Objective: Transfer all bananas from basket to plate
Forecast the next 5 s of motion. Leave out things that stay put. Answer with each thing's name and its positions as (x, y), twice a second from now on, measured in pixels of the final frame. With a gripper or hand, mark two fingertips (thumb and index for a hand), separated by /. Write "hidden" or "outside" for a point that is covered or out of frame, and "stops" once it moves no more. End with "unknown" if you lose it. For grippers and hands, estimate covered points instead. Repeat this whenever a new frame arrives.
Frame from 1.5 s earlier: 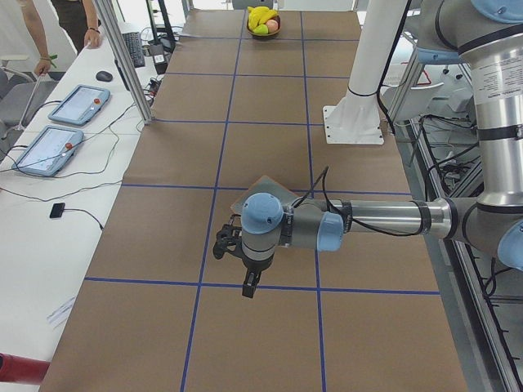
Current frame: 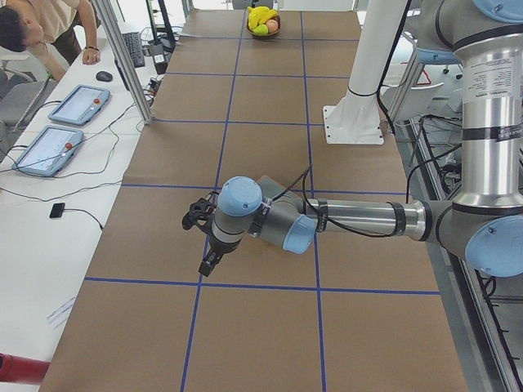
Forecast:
yellow banana: (255, 16) (253, 19) (253, 19) (253, 19) (253, 19) (253, 19) (253, 19) (250, 16) (242, 6) (238, 1) (237, 0)
hand on the left: (56, 79)/(52, 81) (61, 54)/(59, 59) (71, 42)/(71, 47) (82, 31)/(84, 36) (93, 20)/(97, 24) (95, 17)/(99, 22) (95, 16)/(99, 21) (96, 16)/(99, 20) outside outside outside
hand on the right: (84, 61)/(89, 65) (80, 53)/(85, 56) outside outside outside outside outside outside outside (92, 34)/(90, 39) outside
robot's right gripper: (254, 12)/(246, 5) (259, 22)/(250, 17) (259, 25)/(250, 21) (257, 22)/(249, 18) (258, 20)/(250, 16) (259, 21)/(252, 17) (258, 21)/(253, 18) (255, 17)/(250, 15) (245, 5)/(241, 3) outside outside

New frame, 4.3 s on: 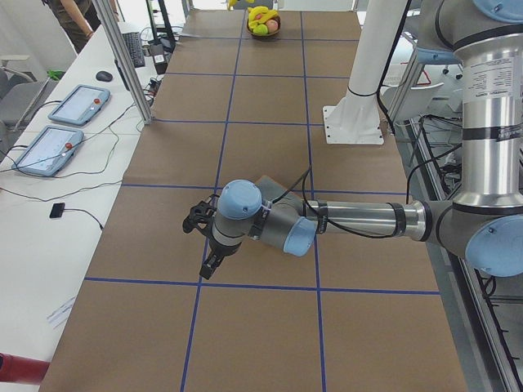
yellow banana: (238, 1) (238, 0) (231, 3) (226, 14) (226, 29) (226, 44) (232, 48) (237, 52) (241, 55) (245, 56) (248, 57)
hand on the right: (92, 34)/(90, 39) outside outside outside outside (75, 54)/(73, 60) (67, 63)/(63, 68) (59, 71)/(53, 76) outside outside outside
robot's left gripper: (208, 273)/(226, 249) (209, 268)/(227, 244) (203, 254)/(223, 232) (190, 218)/(210, 196) (199, 164)/(214, 142) (219, 110)/(229, 87) (251, 76)/(260, 54) (260, 69)/(269, 47) (260, 68)/(269, 47) (260, 70)/(269, 49) (265, 67)/(273, 48)
robot's right gripper: outside outside outside (222, 10)/(223, 9) (218, 25)/(221, 26) (220, 40)/(223, 41) (226, 49)/(229, 50) (235, 53)/(237, 54) (245, 58)/(247, 58) (250, 57)/(252, 58) (252, 56)/(254, 57)

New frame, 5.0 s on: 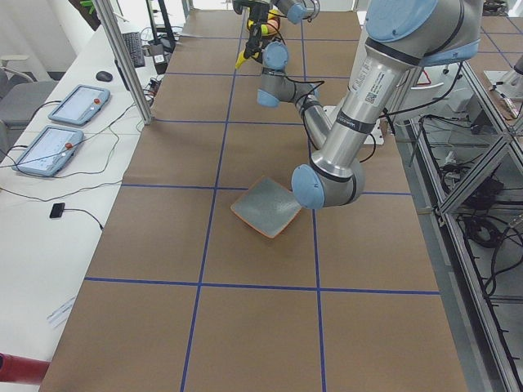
yellow banana: (248, 57) (250, 58) (251, 62) (254, 98) (258, 134) (261, 161) (265, 181) (269, 200) (270, 204) (270, 208) (270, 210)
robot's left gripper: (265, 67)/(273, 48) (269, 61)/(273, 53) (269, 64)/(272, 56) (270, 90)/(273, 82) (272, 136)/(274, 128) (278, 179)/(281, 172) (277, 202)/(280, 194) (273, 208)/(279, 193) (262, 196)/(270, 175) (258, 190)/(266, 169) (257, 188)/(265, 167)
robot's right gripper: (252, 56)/(254, 57) (253, 56)/(254, 57) (249, 46)/(251, 49) (235, 42)/(237, 42) (222, 41)/(223, 36) (221, 33)/(221, 25) (223, 24)/(221, 16) (225, 15)/(223, 7) (235, 6)/outside (254, 8)/(248, 1) (274, 13)/(265, 5)

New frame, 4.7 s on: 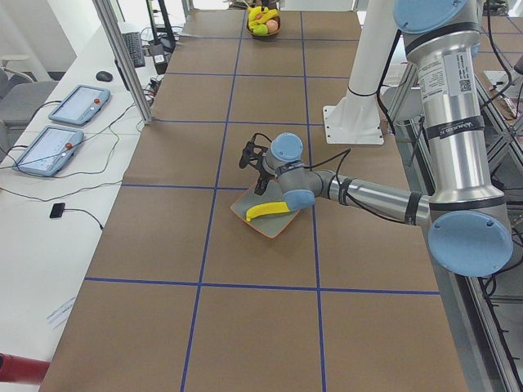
yellow banana: (266, 16) (265, 16) (264, 17) (263, 17) (262, 17) (260, 16) (250, 10) (236, 5) (231, 11) (226, 17) (228, 37)
robot's left gripper: (257, 189)/(266, 168) (257, 187)/(265, 166) (257, 187)/(265, 166) (256, 187)/(265, 166) (256, 187)/(265, 166) (257, 187)/(265, 166) (255, 186)/(264, 165) (251, 180)/(260, 159) (242, 146)/(250, 125) (242, 100)/(250, 79) (248, 82)/(257, 61)
robot's right gripper: (263, 10)/(255, 3) (276, 14)/(267, 7) (275, 15)/(267, 8) (273, 16)/(267, 11) (272, 16)/(268, 13) (268, 16)/(264, 13) (259, 5)/(255, 2) outside (231, 5)/(230, 3) (227, 22)/(229, 22) (231, 42)/(232, 43)

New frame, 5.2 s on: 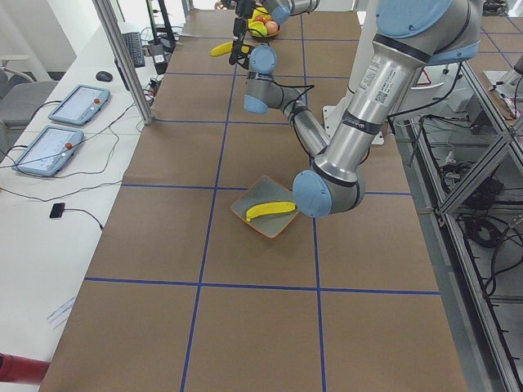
yellow banana: (230, 48) (235, 55) (240, 62) (242, 61) (243, 61) (245, 69) (247, 76) (251, 114) (256, 154) (259, 178) (261, 187)
robot's left gripper: (251, 78)/(260, 57) (256, 75)/(265, 54) (257, 74)/(266, 54) (260, 74)/(269, 54) (266, 70)/(271, 58) (267, 68)/(271, 59) (267, 74)/(271, 65) (271, 105)/(274, 96) (274, 149)/(278, 140) (280, 178)/(283, 169) (275, 192)/(279, 183)
robot's right gripper: (234, 47)/(236, 49) (242, 57)/(243, 59) (250, 60)/(251, 63) (252, 59)/(253, 61) (252, 59)/(253, 61) (248, 54)/(250, 58) (245, 46)/(247, 51) (233, 46)/(236, 45) (231, 37)/(232, 31) (232, 23)/(231, 16) (232, 14)/(229, 7)

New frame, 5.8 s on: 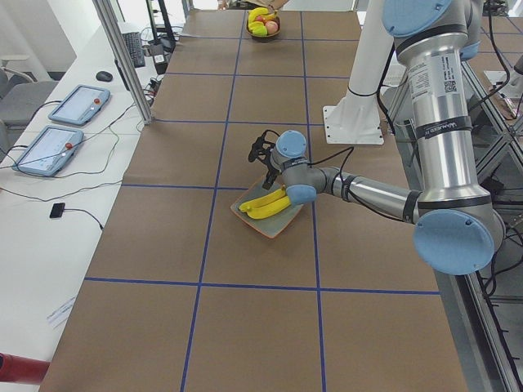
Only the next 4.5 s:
yellow banana: (257, 12) (257, 12) (257, 12) (255, 14) (251, 13) (246, 8) (241, 2) (239, 6) (237, 10) (236, 14)
robot's left gripper: (267, 184)/(276, 164) (264, 179)/(274, 159) (264, 178)/(274, 159) (263, 177)/(274, 157) (263, 177)/(273, 157) (263, 177)/(273, 157) (262, 175)/(272, 156) (260, 166)/(270, 146) (255, 133)/(263, 113) (254, 93)/(262, 71)
robot's right gripper: (238, 6)/outside (247, 5)/outside (252, 13)/(243, 6) (257, 16)/(249, 10) (255, 16)/(251, 13) (251, 7)/(247, 5) outside outside (232, 1)/(232, 0) (227, 12)/(230, 13)

